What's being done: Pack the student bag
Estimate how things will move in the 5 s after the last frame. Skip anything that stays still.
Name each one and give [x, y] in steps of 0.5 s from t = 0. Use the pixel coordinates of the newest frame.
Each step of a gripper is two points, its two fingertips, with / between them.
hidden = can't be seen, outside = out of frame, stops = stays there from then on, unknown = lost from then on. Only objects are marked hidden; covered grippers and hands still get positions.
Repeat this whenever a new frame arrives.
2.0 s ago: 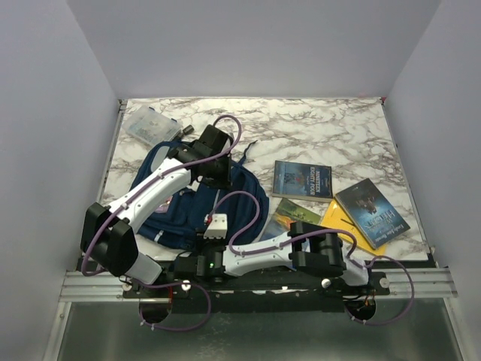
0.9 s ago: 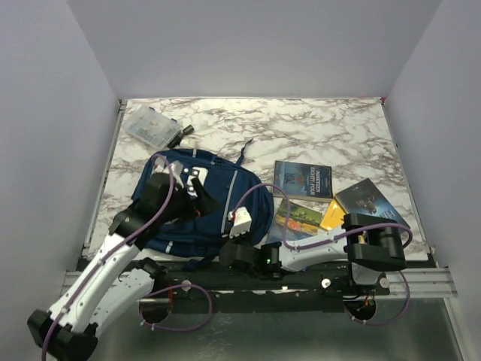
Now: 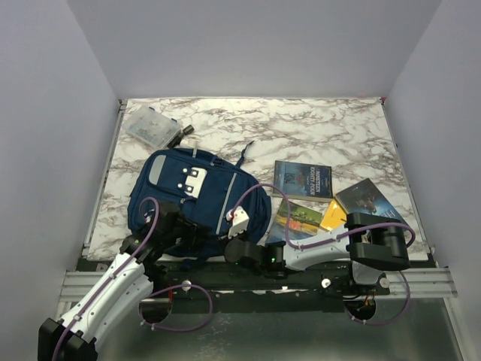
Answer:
navy blue backpack: [197, 202] [197, 199] [193, 199] [194, 199] [196, 200] [198, 201] [198, 202] [198, 203] [198, 204] [195, 205] [187, 208]
robot's left gripper: [207, 234]/[209, 228] [201, 225]/[201, 225] [195, 221]/[195, 221] [193, 220]/[193, 220] [194, 218]/[210, 211] [218, 217]/[235, 220] [224, 220]/[237, 225] [231, 219]/[235, 221] [229, 220]/[229, 220] [216, 218]/[216, 218] [201, 216]/[201, 216]
robot's right gripper: [219, 240]/[219, 240] [225, 241]/[225, 241] [238, 223]/[238, 223] [250, 201]/[250, 201] [251, 208]/[251, 208] [247, 215]/[247, 215] [247, 217]/[247, 217] [247, 215]/[247, 215] [254, 205]/[254, 205] [254, 192]/[254, 192] [236, 188]/[236, 188]

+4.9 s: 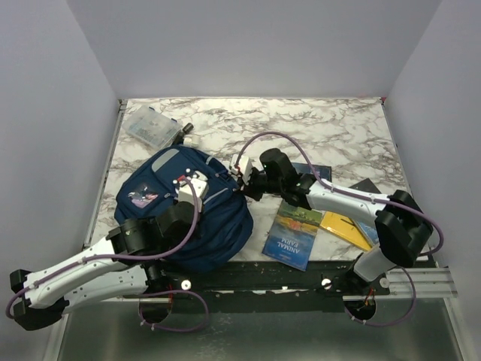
navy blue backpack: [185, 208] [195, 210] [203, 209] [203, 209] [196, 210] [180, 205] [179, 205] [186, 207] [195, 205] [200, 203] [188, 213]
robot's left gripper: [203, 217]/[203, 217] [210, 218]/[217, 222] [233, 202]/[251, 211] [241, 204]/[257, 212] [238, 211]/[238, 211] [208, 198]/[208, 198] [204, 193]/[204, 193] [220, 184]/[220, 184] [221, 176]/[221, 176] [224, 171]/[224, 171] [213, 200]/[213, 200]
robot's right gripper: [239, 188]/[239, 188] [246, 187]/[246, 187] [255, 192]/[255, 192] [256, 192]/[256, 192] [254, 191]/[258, 187] [261, 198]/[273, 193] [250, 209]/[256, 206] [243, 222]/[254, 219] [255, 219]/[269, 218] [249, 220]/[260, 218] [261, 198]/[280, 199]

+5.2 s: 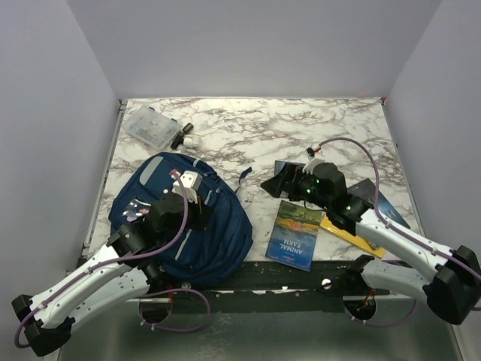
navy blue backpack: [181, 218] [204, 220] [202, 203] [201, 199] [201, 199] [198, 199] [192, 196] [188, 196] [186, 197] [185, 199] [183, 202]
robot's left gripper: [213, 209]/[213, 209] [235, 212]/[235, 212] [225, 201]/[236, 214] [226, 207]/[247, 218] [244, 197]/[267, 209] [244, 206]/[244, 206] [225, 195]/[225, 195] [213, 191]/[213, 191] [205, 196]/[205, 196] [202, 200]/[202, 200] [202, 201]/[202, 201]
robot's right gripper: [261, 185]/[279, 187] [248, 204]/[258, 207] [239, 219]/[245, 224] [273, 183]/[284, 191] [273, 188]/[285, 196] [273, 191]/[284, 200] [267, 189]/[274, 196] [260, 192]/[266, 184] [246, 200]/[250, 187] [236, 214]/[240, 202] [229, 209]/[232, 200]

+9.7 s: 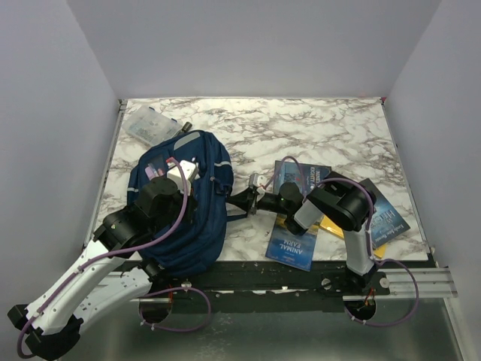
robot's left gripper: [196, 202]/[196, 202] [202, 200]/[202, 200] [198, 199]/[198, 199] [196, 200]/[196, 200] [195, 201]/[195, 201] [194, 201]/[194, 201] [208, 197]/[208, 197] [215, 193]/[215, 193] [207, 194]/[228, 196] [208, 208]/[233, 207] [213, 212]/[237, 220]
robot's right gripper: [226, 201]/[226, 201] [239, 213]/[239, 211] [228, 206]/[231, 196] [226, 207]/[228, 198] [221, 209]/[223, 197] [225, 206]/[225, 206] [233, 225]/[233, 225] [235, 231]/[235, 231] stops

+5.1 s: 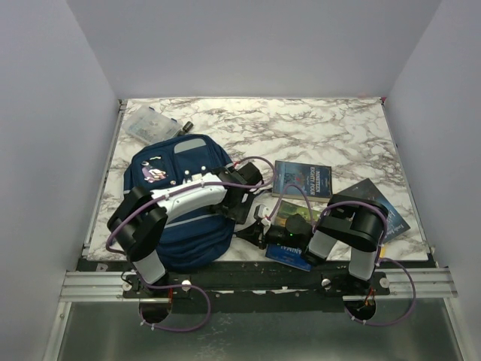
navy blue backpack: [182, 202] [184, 202] [186, 202] [189, 197] [192, 187] [193, 183] [193, 186] [194, 187] [194, 189] [192, 190] [198, 192]
robot's left gripper: [213, 213]/[236, 222] [224, 216]/[224, 216] [227, 216]/[227, 216] [225, 208]/[225, 208] [228, 172]/[228, 172] [222, 173]/[234, 171] [241, 202]/[255, 206] [246, 213]/[252, 215] [244, 205]/[244, 205] [236, 140]/[236, 140] [236, 167]/[248, 169]
robot's right gripper: [236, 234]/[236, 234] [235, 231]/[235, 231] [230, 232]/[231, 227] [230, 224]/[230, 224] [237, 222]/[237, 222] [240, 230]/[240, 230] [240, 234]/[240, 234] [242, 234]/[242, 234] [241, 232]/[241, 232] [225, 236]/[225, 236] [241, 239]/[241, 239]

